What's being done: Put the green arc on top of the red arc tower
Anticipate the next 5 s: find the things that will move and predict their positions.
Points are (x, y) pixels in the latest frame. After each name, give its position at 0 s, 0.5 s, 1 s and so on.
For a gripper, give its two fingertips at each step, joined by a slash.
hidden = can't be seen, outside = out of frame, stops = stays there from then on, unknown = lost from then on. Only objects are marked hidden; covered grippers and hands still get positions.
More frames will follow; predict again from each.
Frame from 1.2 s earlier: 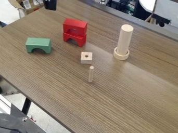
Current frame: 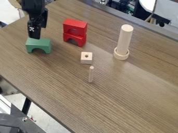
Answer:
green arch block: (38, 45) (38, 45) (39, 44) (44, 28) (51, 4) (64, 2) (75, 4) (74, 8) (74, 12) (73, 18) (73, 18)
robot gripper: (35, 38)/(43, 27) (35, 45)/(43, 34) (37, 48)/(42, 40) (42, 35)/(46, 28) (49, 12)/(53, 5) (61, 8)/(65, 2) (71, 12)/(76, 5) (71, 16)/(76, 9) (70, 19)/(75, 12) (70, 24)/(75, 17) (71, 22)/(79, 13)

